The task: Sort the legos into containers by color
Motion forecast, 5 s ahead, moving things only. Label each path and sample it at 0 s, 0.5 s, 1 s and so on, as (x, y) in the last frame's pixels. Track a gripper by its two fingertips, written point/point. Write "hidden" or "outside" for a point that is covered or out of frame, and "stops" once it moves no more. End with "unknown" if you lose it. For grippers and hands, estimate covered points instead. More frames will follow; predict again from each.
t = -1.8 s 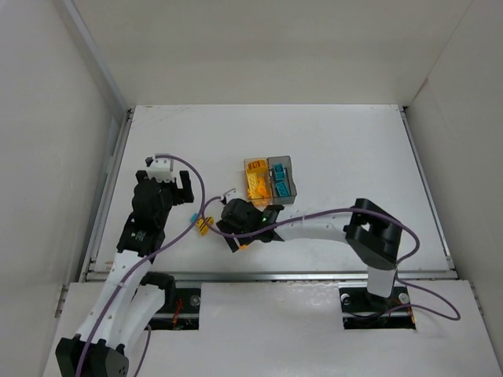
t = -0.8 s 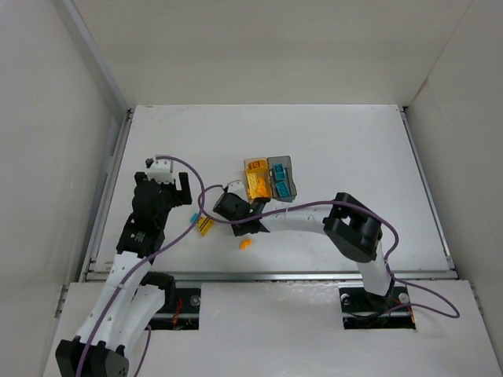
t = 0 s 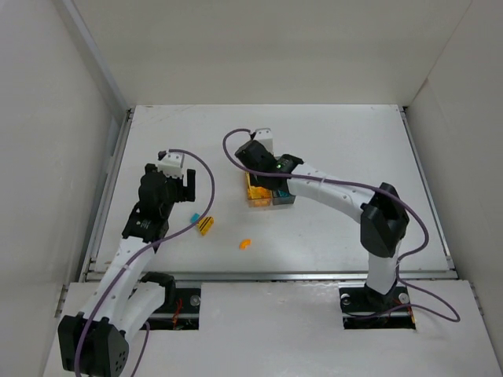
robot's left gripper: (166, 176)/(191, 180) (167, 174)/(192, 178) (166, 175)/(192, 178) (166, 175)/(191, 178) (164, 176)/(190, 179) (164, 176)/(190, 179) (161, 177)/(183, 184) (193, 188)/(200, 213) (205, 207)/(195, 232) (206, 215)/(196, 234) (206, 219)/(202, 228)
robot's right gripper: (256, 177)/(261, 176) (255, 186)/(269, 182) (238, 208)/(258, 198) (237, 245)/(258, 232) (238, 250)/(253, 241) (237, 249)/(247, 243) (236, 223)/(248, 217) (256, 182)/(267, 179) (249, 189)/(264, 184) (245, 189)/(264, 183) (248, 193)/(267, 186)

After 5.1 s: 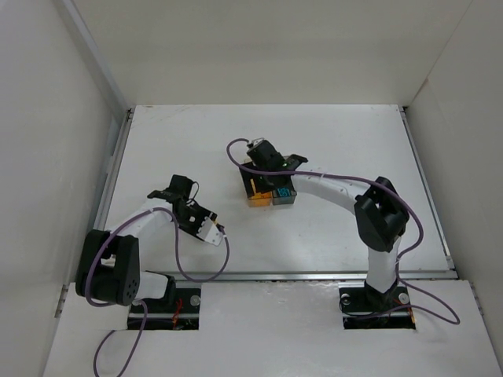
yellow lego with black stripes: (210, 226) (226, 190) (235, 172) (238, 171) (261, 168) (262, 180) (260, 184) (260, 184) hidden hidden hidden
small yellow lego: hidden hidden hidden hidden (227, 186) (228, 183) (228, 167) (227, 153) stops
small teal lego: hidden hidden hidden hidden hidden (225, 191) (228, 175) (229, 161) (229, 161) hidden hidden
robot's left gripper: (207, 219)/(202, 228) (219, 179)/(221, 189) (232, 174)/(235, 185) (230, 176)/(233, 185) (223, 184)/(227, 192) (224, 180)/(229, 187) (223, 161)/(230, 163) (221, 155)/(228, 154) stops
robot's right gripper: (248, 192)/(268, 186) (243, 176)/(266, 167) (226, 183)/(241, 176) (231, 179)/(238, 178) (263, 166)/(270, 167) (254, 183)/(269, 183) (251, 174)/(271, 172) (225, 177)/(244, 173) (220, 166)/(237, 164) stops

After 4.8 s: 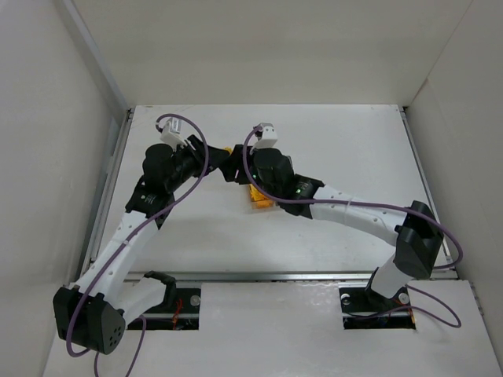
small yellow lego: (227, 152) (231, 152) (230, 152) (231, 158) hidden (263, 187) stops
small teal lego: hidden (233, 158) (244, 165) hidden hidden hidden hidden hidden hidden hidden hidden
translucent grey container: (284, 181) (284, 181) hidden (284, 181) (284, 181) (284, 181) (284, 183) (282, 188) stops
robot's left gripper: (222, 155)/(228, 153) (226, 155)/(231, 152) (230, 158)/(235, 155) (219, 157)/(225, 154) (244, 175)/(251, 179) (253, 180)/(264, 195) (245, 177)/(260, 194) (242, 176)/(257, 192) (241, 174)/(256, 191) (239, 176)/(255, 193) (236, 174)/(254, 191)
robot's right gripper: (220, 162)/(234, 162) (222, 161)/(235, 160) (229, 165)/(238, 164) (262, 182)/(271, 181) (282, 186)/(291, 187) (281, 185)/(290, 186) (279, 189)/(288, 191) (271, 195)/(279, 199) (273, 193)/(282, 197) (275, 188)/(284, 190) (272, 186)/(291, 189)

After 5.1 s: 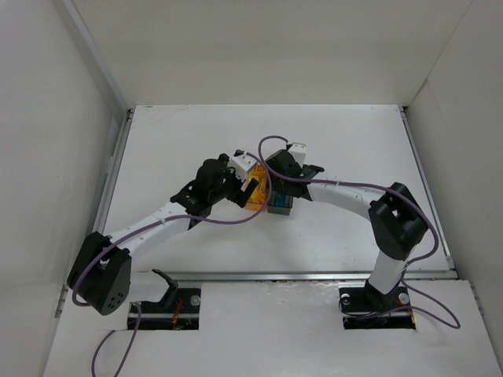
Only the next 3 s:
robot's left gripper: (234, 173)/(252, 190) (224, 174)/(245, 188) (222, 175)/(243, 189) (221, 176)/(242, 189) (215, 173)/(237, 186) (188, 183)/(214, 188) (177, 184)/(204, 185)
robot's right gripper: (272, 185)/(291, 188) (288, 169)/(301, 172) (295, 173)/(297, 173) (291, 170)/(298, 170) (309, 148)/(336, 154) (378, 167)/(404, 183) (387, 178)/(411, 198)

